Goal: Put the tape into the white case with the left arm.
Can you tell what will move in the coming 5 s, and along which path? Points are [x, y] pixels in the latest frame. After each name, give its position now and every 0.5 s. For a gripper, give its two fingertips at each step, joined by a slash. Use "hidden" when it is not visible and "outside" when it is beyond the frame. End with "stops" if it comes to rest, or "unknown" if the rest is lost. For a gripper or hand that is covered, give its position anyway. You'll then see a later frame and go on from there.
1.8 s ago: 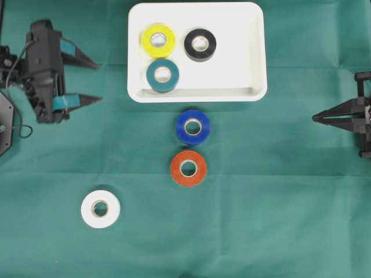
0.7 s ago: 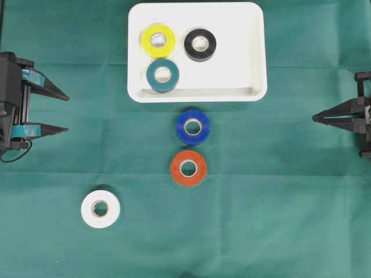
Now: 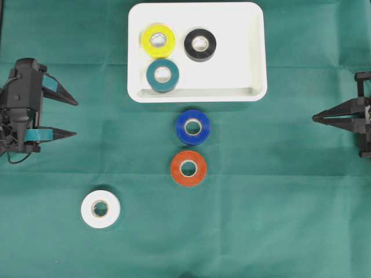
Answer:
blue tape roll: [192, 127] [192, 127] [192, 127] [192, 127] [192, 127] [192, 127] [192, 127] [192, 125] [193, 125] [192, 124] [194, 98]
robot's left gripper: [75, 104]/[71, 136] [93, 108]/[89, 140] [132, 118]/[131, 149] [164, 123]/[165, 153] [192, 128]/[197, 157] [196, 131]/[206, 158] [195, 126]/[206, 151] [194, 127]/[205, 151] [197, 136]/[200, 144] [195, 135]/[199, 145] [197, 112]/[200, 121]

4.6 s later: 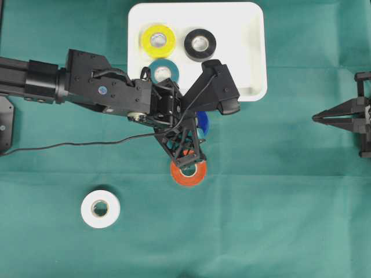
blue tape roll: [192, 123] [194, 91] [200, 72] [204, 67] [206, 72] stops
robot's left gripper: [193, 134]/[196, 144] [199, 103]/[202, 112] [205, 79]/[209, 88] [209, 79]/[212, 87] [204, 71]/[215, 102] [190, 71]/[200, 102] [153, 73]/[161, 106] [118, 78]/[125, 111] [86, 86]/[86, 122] [80, 105]/[75, 141] [80, 105]/[74, 142]

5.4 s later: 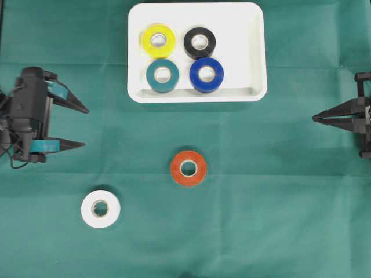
red tape roll: [188, 168] [188, 168] [188, 168] [188, 168] [188, 168] [188, 168] [188, 168] [193, 156] [200, 138] [206, 119] [221, 94]
robot's left gripper: [86, 113]/[79, 148] [112, 128]/[104, 163] [145, 140]/[137, 174] [175, 150]/[168, 183] [186, 148]/[181, 180] [193, 148]/[188, 180] [191, 145]/[187, 173] [190, 154]/[189, 163] [193, 150]/[192, 160] [203, 117]/[202, 127] [228, 70]/[228, 80]

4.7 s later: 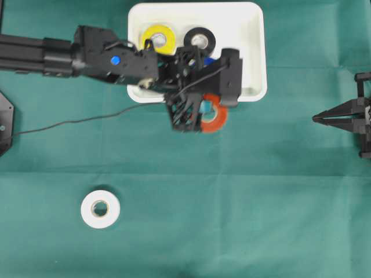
red tape roll: [209, 113] [228, 84] [237, 71] [237, 69] stops
robot's left gripper: [212, 100]/[212, 109] [234, 66]/[233, 75] [239, 58]/[239, 71] [234, 50]/[234, 85] [214, 61]/[212, 99] [168, 67]/[165, 106] [117, 71]/[115, 110] [84, 78]/[82, 118] [79, 106]/[70, 144] [71, 121]/[57, 159] [84, 150]/[65, 184]

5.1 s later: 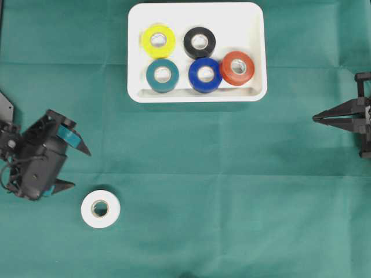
white tape roll: [100, 209] [100, 209] [100, 209] [100, 209] [101, 209] [103, 209] [111, 197] [140, 146] [171, 101] [197, 62] [213, 45]
robot's left gripper: [87, 155]/[67, 188] [107, 179]/[85, 210] [114, 184]/[92, 214] [120, 186]/[99, 215] [113, 197]/[107, 205] [113, 198]/[107, 207] [120, 185]/[114, 194] [147, 127]/[145, 137] [174, 84]/[174, 94] [197, 48]/[198, 58] [213, 33]/[214, 42]

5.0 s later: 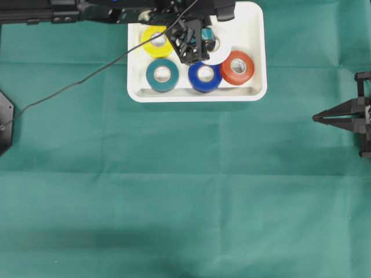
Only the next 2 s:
robot's left gripper: [212, 32]/[214, 42] [212, 23]/[218, 57] [200, 25]/[205, 60] [165, 37]/[170, 75] [133, 60]/[134, 99]

